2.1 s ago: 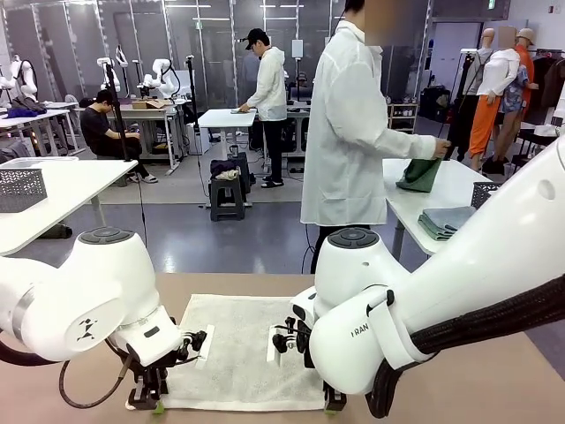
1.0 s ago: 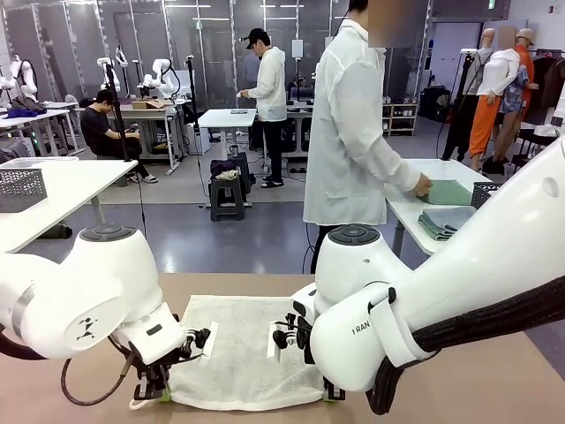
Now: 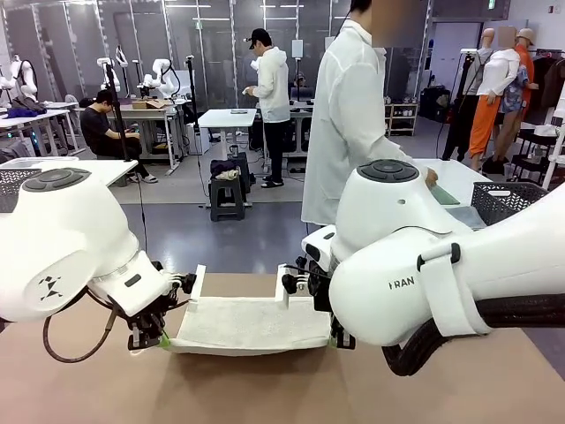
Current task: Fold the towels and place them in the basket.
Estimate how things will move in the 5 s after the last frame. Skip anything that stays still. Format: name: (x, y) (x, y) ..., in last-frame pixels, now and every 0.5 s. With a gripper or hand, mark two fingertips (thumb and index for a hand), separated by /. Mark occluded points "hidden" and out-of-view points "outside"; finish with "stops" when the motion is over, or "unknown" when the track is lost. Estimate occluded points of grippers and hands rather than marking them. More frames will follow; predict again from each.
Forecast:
white towel: (252, 328) (252, 329) (254, 326) (254, 322) (255, 318) stops
hand on the left: (435, 178)/(434, 185) (457, 179)/(455, 187) outside outside outside outside outside outside outside outside outside
robot's left gripper: (165, 343)/(165, 342) (169, 332)/(169, 331) (188, 302)/(189, 301) (196, 284)/(196, 283) (201, 279)/(201, 278) (196, 282)/(196, 281) (195, 288)/(196, 279) (193, 280)/(194, 261) (157, 255)/(166, 232) (122, 258)/(135, 232) (106, 267)/(124, 242)
robot's right gripper: (334, 345)/(334, 346) (331, 338)/(331, 340) (321, 312)/(321, 313) (317, 290)/(317, 291) (321, 288)/(321, 289) (323, 289)/(323, 290) (322, 284)/(321, 293) (320, 267)/(318, 287) (334, 256)/(322, 276) (338, 269)/(309, 282) (338, 268)/(310, 281)

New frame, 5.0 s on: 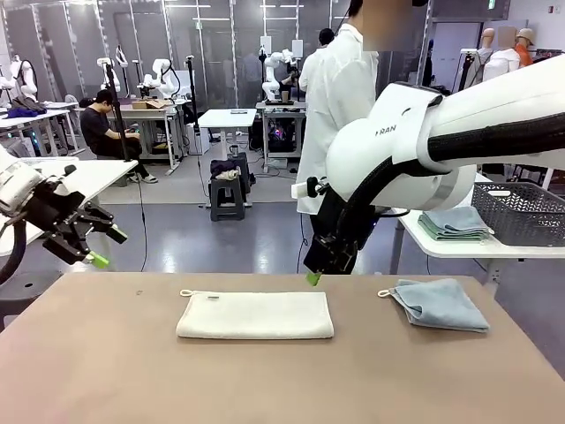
robot's right gripper: (338, 268)/(310, 281) (341, 292)/(307, 299) (338, 306)/(303, 311) (339, 311)/(303, 311) (348, 313)/(313, 311) (347, 313)/(313, 311) (342, 312)/(308, 309) (337, 315)/(308, 311) (335, 315)/(310, 311) (330, 315)/(313, 313) (321, 314)/(320, 314)

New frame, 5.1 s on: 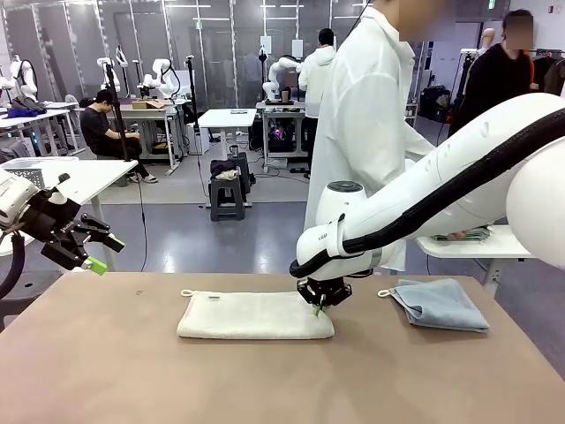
white towel: (256, 315) (261, 315) (292, 314) (288, 310) (267, 311) (254, 312) stops
robot's right gripper: (320, 314)/(319, 314) (324, 313)/(323, 312) (352, 311)/(351, 310) (333, 280)/(332, 280) (271, 279)/(269, 279) (233, 286)/(232, 286) (233, 295)/(232, 295) (235, 302)/(218, 300) (244, 297)/(211, 292) (292, 296)/(257, 291) (314, 299)/(279, 292)

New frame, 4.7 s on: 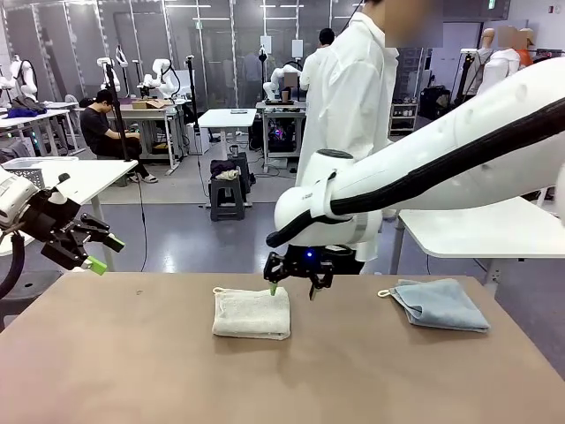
white towel: (252, 314) (252, 314) (252, 314) (252, 314) (252, 314) (252, 314) (252, 314) (252, 314) (255, 313) (278, 309) (350, 286)
robot's right gripper: (309, 298)/(273, 292) (312, 300)/(276, 293) (312, 300)/(276, 293) (311, 300)/(275, 294) (301, 316)/(266, 308) (295, 315)/(262, 307) (291, 317)/(268, 310) (283, 315)/(276, 313) (279, 315)/(276, 314) (298, 301)/(296, 300) (360, 258)/(357, 258)

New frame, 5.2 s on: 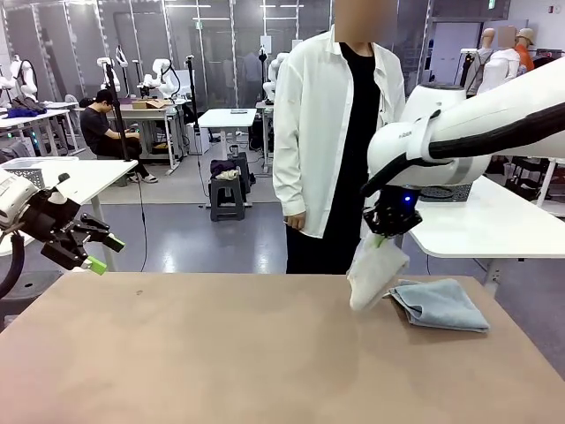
white towel: (375, 270) (413, 264) (426, 266) (430, 271) (433, 277) (436, 282) (440, 285) (445, 293) (448, 299) stops
hand on the left: (304, 224)/(299, 230) (288, 229)/(284, 233) (272, 236)/(268, 240) (263, 240)/(260, 245) (254, 245)/(251, 250) (249, 249)/(246, 254) (257, 250)/(253, 255) (272, 253)/(267, 258) (282, 256)/(278, 261) (287, 257)/(282, 263) (290, 256)/(285, 261)
hand on the right: outside (364, 226)/(365, 231) (348, 231)/(350, 235) (342, 233)/(344, 238) (336, 236)/(338, 241) (332, 239)/(335, 245) (342, 246)/(344, 252) (355, 254)/(358, 259) (365, 258)/(367, 264) (370, 262)/(372, 267) (392, 269)/(398, 274)
robot's right gripper: (380, 246)/(378, 246) (418, 238)/(416, 238) (432, 239)/(430, 239) (432, 239)/(429, 239) (435, 252)/(432, 252) (449, 263)/(447, 263) (462, 269)/(444, 267) (486, 256)/(451, 254) (529, 209)/(485, 207) outside/(536, 136) outside/(525, 142)

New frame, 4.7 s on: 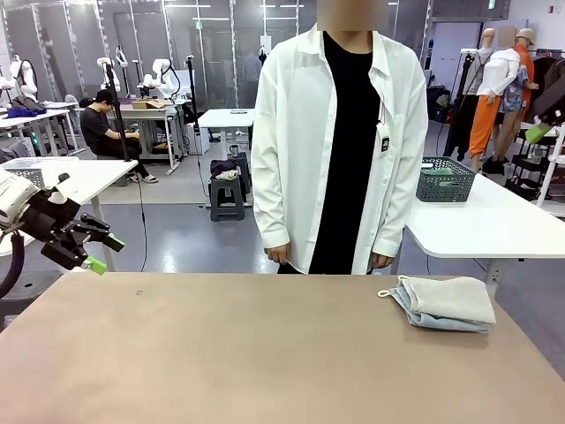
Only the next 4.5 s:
white towel: (448, 299) (448, 299) (448, 299) (443, 290) (422, 248) (400, 207) (415, 169) (445, 144) (442, 158) (440, 167)
light blue towel: (441, 306) (441, 306) (441, 306) (438, 297) (423, 257) (408, 216) (422, 181) (447, 158) (443, 168) (440, 173)
hand on the left: (289, 258)/(283, 263) (291, 255)/(286, 260) (294, 252)/(288, 257) (295, 251)/(289, 256) (289, 259)/(284, 265) (283, 268)/(278, 274) (312, 257)/(306, 263) (355, 237)/(348, 244) (363, 232)/(356, 238) (367, 229)/(360, 234)
hand on the right: (373, 263)/(374, 269) (405, 273)/(414, 278) (437, 282)/(454, 287) (458, 281)/(480, 285) (429, 238)/(445, 240) (401, 195)/(411, 194) (408, 162)/(415, 162) (433, 144)/(439, 146) (433, 155)/(440, 154) (433, 163)/(441, 159)

